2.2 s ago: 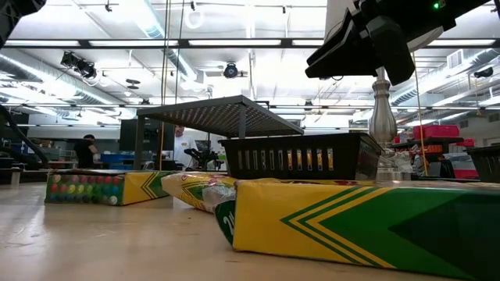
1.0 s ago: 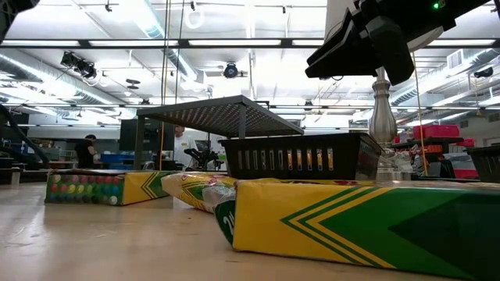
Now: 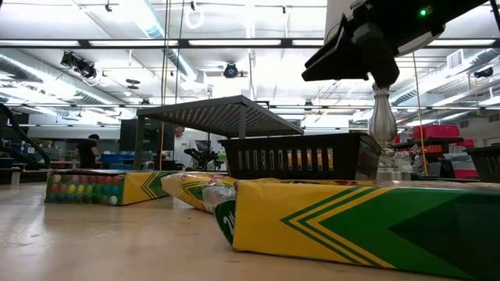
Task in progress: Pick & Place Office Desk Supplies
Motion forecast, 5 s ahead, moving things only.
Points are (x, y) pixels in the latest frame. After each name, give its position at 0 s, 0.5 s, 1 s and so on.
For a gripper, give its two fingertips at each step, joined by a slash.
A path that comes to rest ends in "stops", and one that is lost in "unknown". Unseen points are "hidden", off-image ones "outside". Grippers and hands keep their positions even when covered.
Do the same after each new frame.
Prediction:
robot's left gripper: outside outside (104, 3)/outside (123, 56)/(93, 45) (139, 79)/(118, 69) (157, 93)/(141, 84) (164, 67)/(149, 57) (138, 28)/(118, 13) (122, 27)/(97, 14) (106, 40)/(78, 27) (124, 64)/(107, 56)
robot's right gripper: (302, 76)/(305, 66) (297, 82)/(300, 73) (297, 83)/(299, 75) (295, 87)/(297, 78) (282, 100)/(285, 94) (280, 103)/(280, 98) (280, 102)/(279, 99) (280, 102)/(280, 100) (274, 84)/(273, 84) (270, 65)/(268, 70) (296, 80)/(288, 84)

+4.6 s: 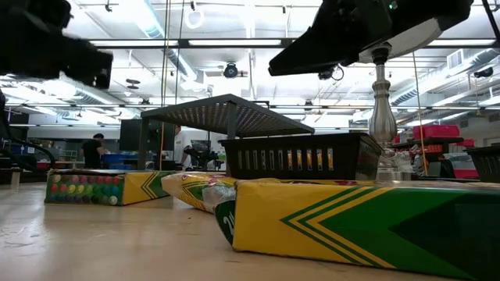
yellow and green crayon box: hidden hidden hidden hidden hidden hidden hidden hidden (483, 117) (480, 93) (476, 52)
robot's left gripper: (112, 58)/(88, 48) (127, 67)/(113, 60) (130, 69)/(117, 63) (130, 73)/(117, 67) (130, 73)/(117, 67) (129, 75)/(116, 69) (130, 80)/(117, 75) stops
robot's right gripper: (271, 65)/(269, 71) (308, 94)/(298, 97) (374, 49)/(350, 66) outside outside/(477, 164) outside outside outside outside outside (489, 45)/(487, 47)

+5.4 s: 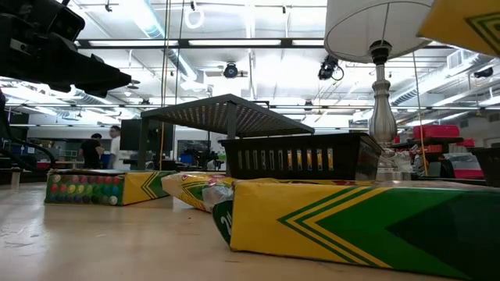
yellow and green crayon box: (473, 20) (481, 60) (490, 101) (487, 130) (469, 133) (450, 133) (438, 137) (430, 140) (430, 140) (432, 139) (450, 139)
black slotted plastic basket: (491, 166) (491, 166) (491, 166) (485, 168) (477, 168) (469, 167) (462, 167) (455, 166) stops
robot's right gripper: (474, 8)/(472, 11) outside outside outside (478, 109)/(478, 109) (455, 117)/(454, 117) (445, 119)/(444, 119) (442, 125)/(440, 124) (445, 127)/(439, 125) (441, 103)/(435, 99) (424, 35)/(414, 39)

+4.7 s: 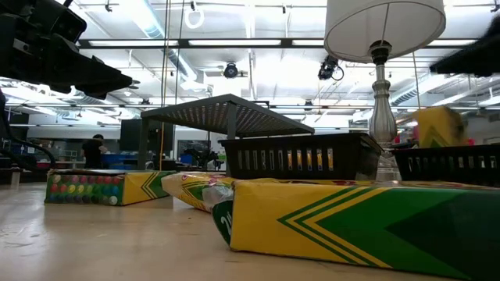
yellow and green crayon box: (441, 139) (453, 139) stops
yellow and green crayon box: (109, 187) (109, 187) (109, 187) (110, 187) (116, 187) (133, 175) (146, 116) (159, 58) (219, 35) (245, 27) (252, 27)
robot's left gripper: (131, 83)/(119, 77) (125, 79)/(110, 69) (114, 87)/(92, 73) (92, 132)/(54, 127) (106, 180)/(74, 196) (96, 183)/(95, 183) (95, 91)/(94, 91) (144, 18)/(144, 18) (210, 1)/(210, 1) (226, 0)/(226, 0) outside
robot's right gripper: (436, 70)/(430, 68) (411, 32)/(398, 39) (370, 34)/(356, 44) (374, 43)/(358, 49) (378, 47)/(363, 51) (386, 38)/(369, 43) (389, 36)/(370, 42) (339, 14)/(329, 23) (290, 11)/(288, 19) (274, 24)/(280, 25) (260, 25)/(268, 27)

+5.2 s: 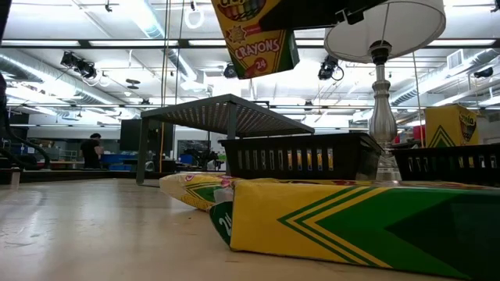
yellow and green crayon box: (452, 139) (452, 139) (452, 139) (452, 139) (452, 139) (452, 139) (446, 137) (433, 140) (423, 143) stops
yellow and green crayon box: (255, 27) (256, 31) (286, 23) (388, 11) (471, 23) (491, 23) (489, 92) (473, 126) (464, 138) (473, 145) (488, 151)
robot's left gripper: outside outside outside (162, 29)/(146, 21) (157, 38)/(141, 31) (156, 33)/(139, 24) stops
robot's right gripper: (260, 26)/(266, 27) (264, 30)/(266, 30) (283, 14)/(284, 15) outside outside outside outside outside/(498, 133) (473, 137)/(457, 145) (474, 92)/(444, 111) (455, 27)/(429, 48)

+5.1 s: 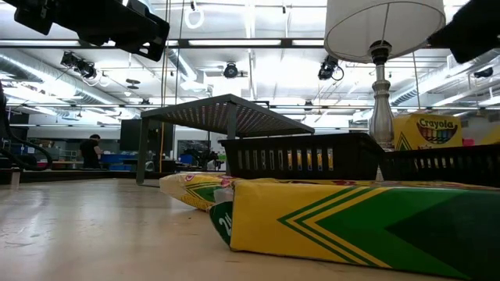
yellow and green crayon box: (427, 144) (427, 144) (427, 144) (424, 144) (416, 145) (409, 146) (403, 146) (397, 147) (392, 147) stops
yellow and green crayon box: (491, 152) (491, 152) (491, 152) (486, 151) (474, 149) (462, 147) (444, 147) (424, 147) (412, 148) (409, 148) (407, 148)
black slotted plastic basket: (445, 167) (445, 167) (445, 167) (443, 167) (439, 167) (434, 168) (430, 168) (428, 168) (425, 168) stops
robot's left gripper: (156, 32)/(139, 23) (155, 33)/(138, 25) (155, 33)/(138, 26) (153, 31)/(135, 23) (152, 31)/(135, 23) (152, 31)/(133, 23) (149, 35)/(130, 27) (144, 31)/(124, 23) stops
robot's right gripper: (458, 17)/(431, 38) outside outside outside outside outside (440, 118)/(440, 118) (426, 136)/(426, 136) (444, 154)/(444, 154) (450, 190)/(450, 190) (426, 183)/(426, 183)

